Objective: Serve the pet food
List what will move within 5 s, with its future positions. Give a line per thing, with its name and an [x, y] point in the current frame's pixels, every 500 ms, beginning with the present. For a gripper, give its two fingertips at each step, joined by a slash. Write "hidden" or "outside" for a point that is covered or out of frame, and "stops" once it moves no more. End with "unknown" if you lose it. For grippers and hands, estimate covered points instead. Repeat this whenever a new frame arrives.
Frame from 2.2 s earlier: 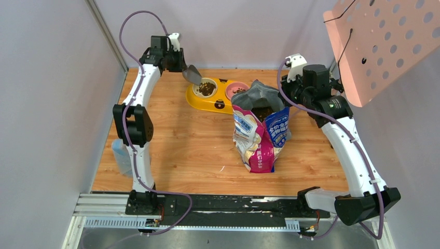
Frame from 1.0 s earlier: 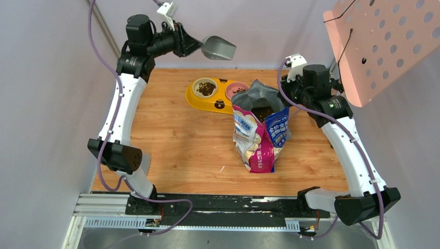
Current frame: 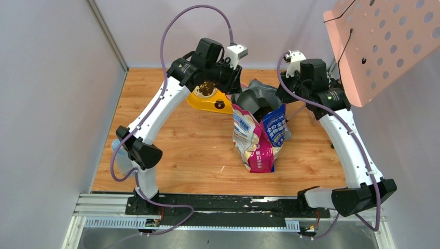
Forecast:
grey metal scoop: [250, 102] [253, 106] [256, 109] [257, 108] [256, 108] [254, 108] [251, 108] [245, 101] [240, 94] [240, 92] [243, 98]
robot's left gripper: [240, 89]/[242, 92] [244, 95]/[247, 98] [244, 108]/[247, 110] [245, 108]/[249, 110] [248, 115]/[251, 117] [246, 113]/[249, 113] [245, 109]/[247, 109] [234, 94]/[236, 93] [224, 83]/[226, 82] [223, 82]/[225, 80] [226, 92]/[227, 89]

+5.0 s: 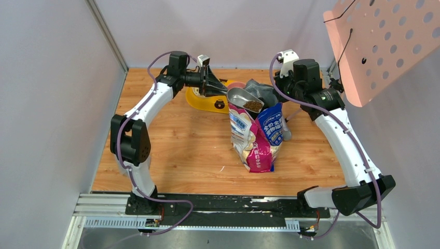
grey metal scoop: [243, 98] [239, 94] [236, 89] [231, 84] [222, 75] [215, 67] [215, 70] [218, 79] [221, 83] [223, 80] [224, 79]
robot's left gripper: [226, 92]/[227, 89] [224, 88]/[225, 85] [223, 87]/[224, 84] [214, 77]/[214, 74] [209, 73]/[209, 70] [197, 63]/[197, 60] [199, 66]/[200, 63] [207, 77]/[209, 76] [212, 77]/[215, 76] [215, 75]/[218, 75] [217, 74]/[220, 74]
robot's right gripper: [274, 91]/[275, 91] [275, 91]/[275, 91] [274, 91]/[275, 91] [274, 92]/[275, 91] [274, 92]/[274, 91] [283, 94]/[284, 94] stops

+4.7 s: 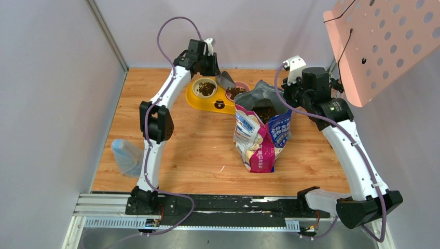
grey metal scoop: [224, 79] [224, 79] [224, 78] [225, 73] [223, 69] [216, 72] [205, 85] [201, 112] [203, 126] [205, 137] [190, 148]
robot's left gripper: [216, 74]/[219, 74] [217, 73]/[220, 74] [218, 73]/[221, 74] [219, 67]/[223, 67] [217, 63]/[220, 65] [209, 63]/[213, 65] [192, 76]/[196, 78] [193, 103]/[196, 104] [196, 116]/[199, 117] [198, 125]/[201, 126] [188, 137]/[191, 138]

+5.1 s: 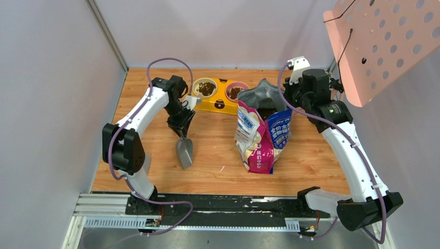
grey metal scoop: [184, 151] [175, 150] [179, 153] [182, 154] [187, 154] [186, 153] stops
robot's left gripper: [182, 137]/[185, 138] [174, 137]/[178, 137] [178, 139]/[181, 139] [185, 139]/[188, 139] [190, 140]/[193, 139] [184, 125]/[193, 125] [217, 96]/[226, 109] [252, 113]/[258, 131] [265, 120]/[270, 140] [269, 116]/[274, 125] [257, 113]/[257, 113]
robot's right gripper: [285, 95]/[285, 95] [290, 97]/[291, 97] [290, 98]/[291, 97] [290, 98]/[291, 98] [291, 99]/[291, 99] [289, 99]/[290, 98] [274, 86]/[284, 82] [264, 79]/[279, 74] [261, 77]/[275, 75] [267, 80]/[272, 81] [281, 81]/[281, 81]

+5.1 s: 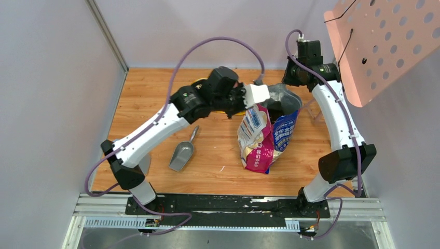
pink and blue cat food bag: [268, 128] [267, 128] [267, 128] [266, 127] [253, 123] [246, 118] [241, 117] [240, 117] [238, 118] [234, 124] [234, 122]
robot's left gripper: [247, 106]/[247, 106] [242, 105]/[246, 121] [263, 113]/[271, 131] [268, 118]/[268, 118] [242, 110]/[242, 110] [219, 102]/[219, 102] [215, 102]/[215, 102] [211, 102]/[211, 102] [210, 102]/[210, 102] [192, 100]/[192, 100] [193, 98]/[198, 113]
robot's right gripper: [284, 81]/[284, 81] [283, 81]/[288, 82] [284, 76]/[291, 78] [286, 74]/[293, 75] [281, 76]/[293, 77] [271, 93]/[280, 87] [271, 95]/[276, 84] [267, 90]/[271, 77] [263, 89]/[264, 85] [267, 103]/[267, 103] [269, 106]/[270, 104]

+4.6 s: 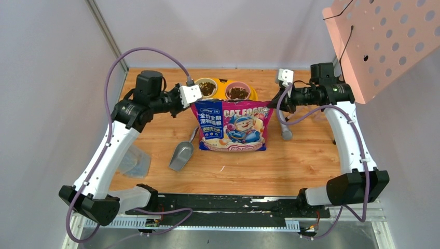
robot's left gripper: [192, 101]/[192, 101] [195, 98]/[200, 113] [204, 98]/[207, 108] [205, 103]/[205, 103] [202, 106]/[203, 106] [223, 96]/[223, 108] [222, 106]/[222, 109] [223, 106]/[223, 106] [229, 99]/[230, 102] [232, 102]/[232, 102] [232, 104]/[232, 104]
robot's right gripper: [268, 105]/[268, 104] [269, 106]/[270, 103] [261, 112]/[262, 101] [259, 107]/[259, 107] [264, 110]/[264, 110] [265, 110]/[265, 110] [257, 114]/[259, 105] [242, 109]/[242, 106] [242, 107]/[242, 106] [243, 110]/[244, 107] [248, 109]/[248, 108]

